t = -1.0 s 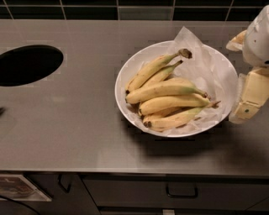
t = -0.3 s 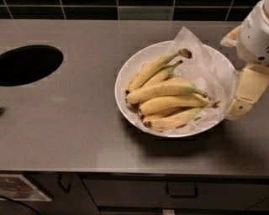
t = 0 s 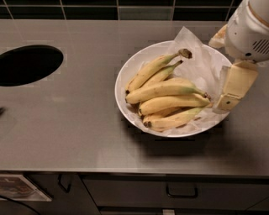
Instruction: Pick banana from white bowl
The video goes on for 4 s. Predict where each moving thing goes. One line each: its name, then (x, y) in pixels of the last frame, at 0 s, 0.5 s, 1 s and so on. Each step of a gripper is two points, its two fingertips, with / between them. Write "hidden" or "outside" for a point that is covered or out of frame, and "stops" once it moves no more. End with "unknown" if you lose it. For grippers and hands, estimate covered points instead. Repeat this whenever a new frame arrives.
yellow banana: (165, 89) (165, 89) (165, 89) (165, 89) (165, 89) (165, 89) (165, 89) (169, 87) (181, 80)
robot gripper: (218, 111)/(211, 44) (201, 105)/(196, 53) (193, 102)/(187, 60) (186, 101)/(182, 66) (182, 101)/(177, 71) (179, 99)/(176, 76) (178, 98)/(175, 78) (182, 94)/(179, 76) (194, 85)/(190, 68)

